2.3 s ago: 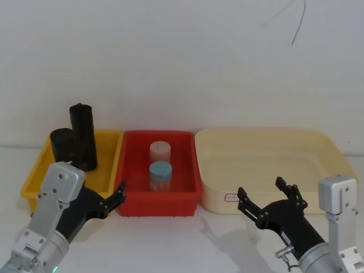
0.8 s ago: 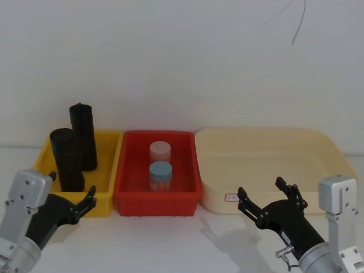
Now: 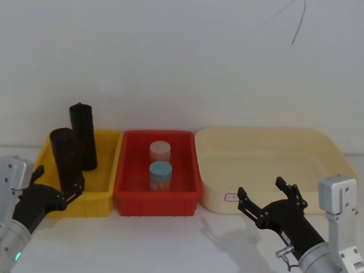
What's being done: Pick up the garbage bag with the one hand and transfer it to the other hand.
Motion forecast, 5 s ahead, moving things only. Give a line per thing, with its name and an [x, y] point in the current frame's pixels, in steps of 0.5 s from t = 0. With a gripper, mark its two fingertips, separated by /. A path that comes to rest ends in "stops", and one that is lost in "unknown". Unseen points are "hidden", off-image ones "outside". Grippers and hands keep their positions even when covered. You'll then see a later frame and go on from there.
black garbage bag roll: [68, 162] [68, 162] [68, 162] [69, 162] [86, 150] [107, 136] [128, 121] [168, 132] [209, 147] [225, 154] [227, 155]
robot's left gripper: [43, 167]/[80, 178] [42, 158]/[77, 168] [49, 146]/[82, 157] [63, 142]/[85, 149] [67, 126]/[82, 132] [83, 99]/[99, 106] [123, 92]/[137, 100] [170, 105]/[182, 113] [215, 123]/[226, 131] [229, 129]/[240, 136] [233, 131]/[244, 138]

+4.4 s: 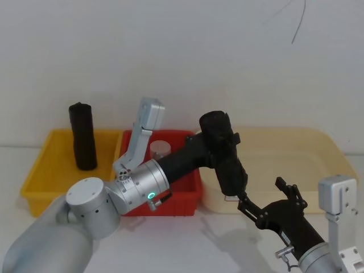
black garbage bag roll: [224, 154] [227, 155] [230, 156] [231, 156] [231, 156] [231, 156] [231, 155] [238, 148] [248, 137] [261, 129] [258, 163]
robot's left gripper: [228, 129]/[239, 136] [233, 131]/[243, 137] [234, 131]/[245, 138] [235, 132]/[245, 138] [235, 132]/[245, 138] [235, 132]/[245, 138] [235, 132]/[245, 138] [233, 130]/[248, 140] [228, 128]/[252, 143] [228, 128]/[252, 143] [211, 119]/[236, 132]
robot's right gripper: [239, 192]/[276, 181] [238, 191]/[274, 180] [222, 188]/[257, 169] [214, 185]/[246, 162] [214, 182]/[244, 157] [211, 181]/[240, 157] [223, 172]/[243, 157] [233, 167]/[250, 156] [242, 153]/[260, 143] [256, 132]/[279, 121] [257, 124]/[289, 109]

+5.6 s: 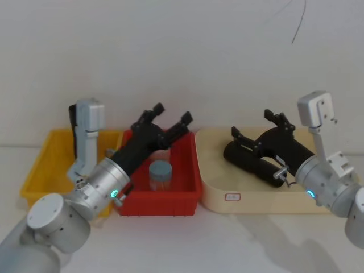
blue-lidded toothpick jar: [160, 179] [160, 179] [160, 179] [160, 179] [160, 179] [160, 179] [160, 179] [160, 179] [160, 178] [161, 174] [161, 171]
robot's left gripper: [160, 104]/[188, 114] [109, 95]/[141, 103] [85, 91]/[120, 98] [78, 89]/[114, 96] [76, 89]/[112, 96] stops
robot's right gripper: [232, 131]/[262, 114] [201, 143]/[229, 123] [171, 160]/[196, 135] [149, 180]/[171, 152] [154, 175]/[177, 149] [153, 173]/[174, 148] [148, 176]/[168, 152] [149, 177]/[168, 153] [149, 182]/[168, 159] [151, 174]/[163, 159] [151, 169]/[163, 154]

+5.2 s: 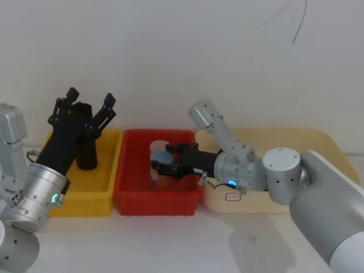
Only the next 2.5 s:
blue-lidded toothpick jar: [162, 169] [179, 135] [216, 127] [237, 169] [236, 168] [234, 167]
robot's right gripper: [152, 164]/[164, 150] [170, 128]/[185, 114] [211, 120]/[228, 109] [230, 152]/[247, 140] [233, 150]/[259, 134] [231, 123]/[260, 108]

